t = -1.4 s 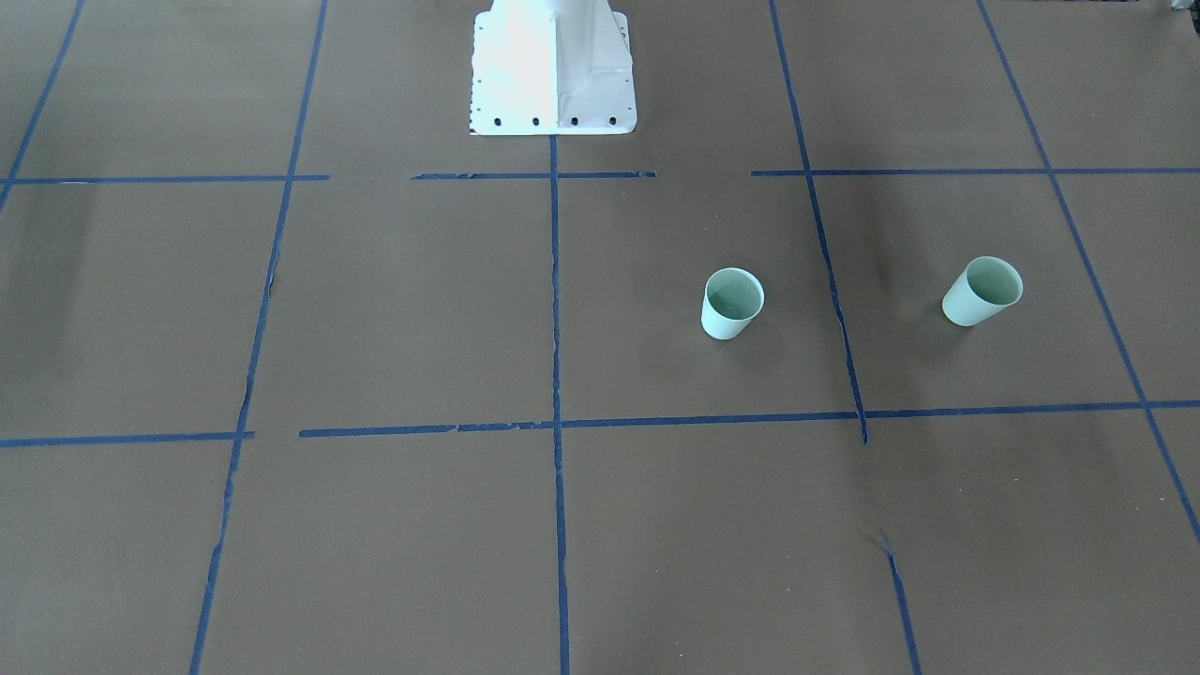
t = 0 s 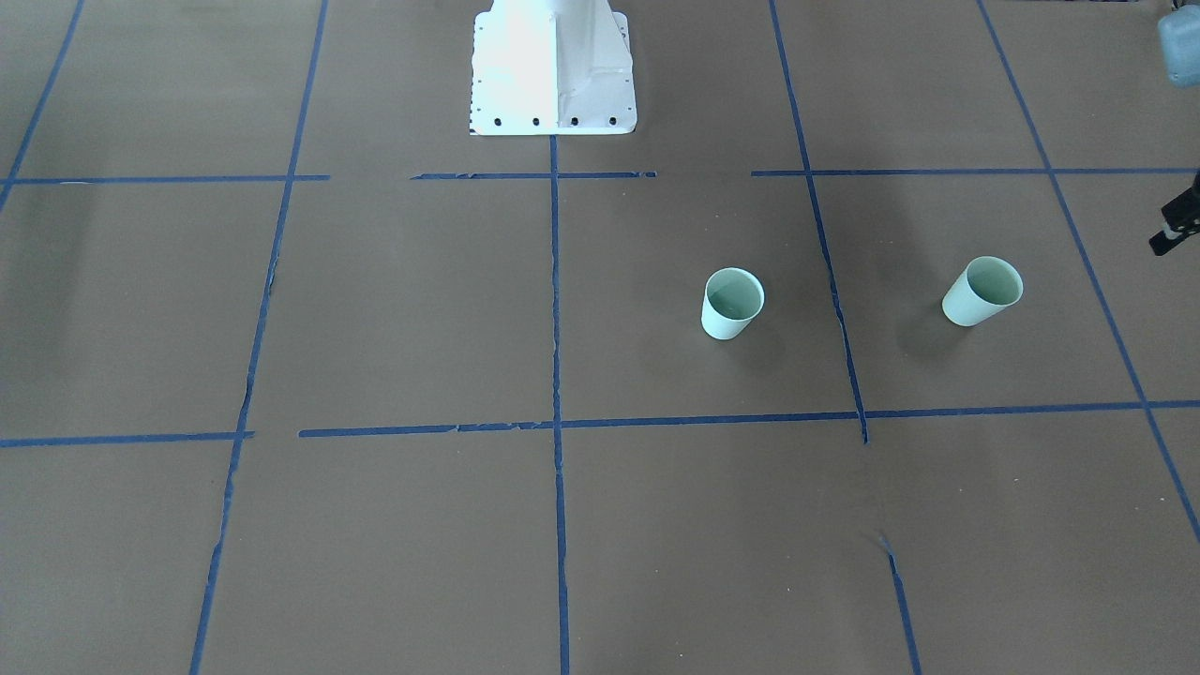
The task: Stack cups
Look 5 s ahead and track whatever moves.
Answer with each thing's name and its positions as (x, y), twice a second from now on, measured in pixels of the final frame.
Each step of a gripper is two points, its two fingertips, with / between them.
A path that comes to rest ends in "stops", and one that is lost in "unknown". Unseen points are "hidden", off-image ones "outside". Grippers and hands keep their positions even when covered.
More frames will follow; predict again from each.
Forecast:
mint green cup: (982, 291) (982, 291) (982, 291) (982, 291) (982, 291) (982, 288) (979, 261) (961, 239) (883, 232) (821, 242) (760, 254)
robot's left gripper: outside/(1165, 248) (1108, 272)/(1045, 272) (1071, 286)/(1009, 286) (1053, 290)/(994, 289) (1041, 287)/(984, 285) (1012, 289)/(996, 288) (1003, 274)/(1001, 274) (999, 226)/(996, 226) (921, 224)/(919, 224) (814, 239)/(812, 239) (784, 254)/(782, 254)

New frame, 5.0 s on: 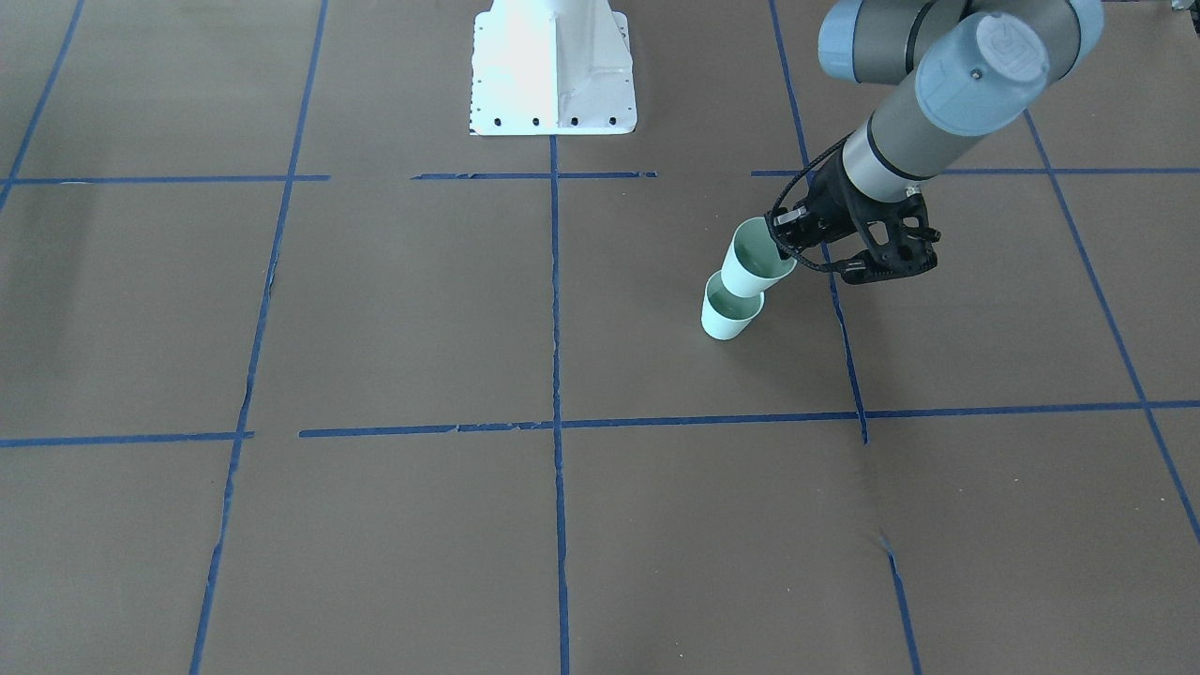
mint green cup: (757, 255) (746, 276) (735, 294) stops
robot's left gripper: (783, 255)/(781, 255) (778, 269)/(776, 269) (776, 268)/(767, 269) (803, 260)/(751, 264) (897, 275)/(829, 279) (1104, 291)/(1028, 287) outside outside stops

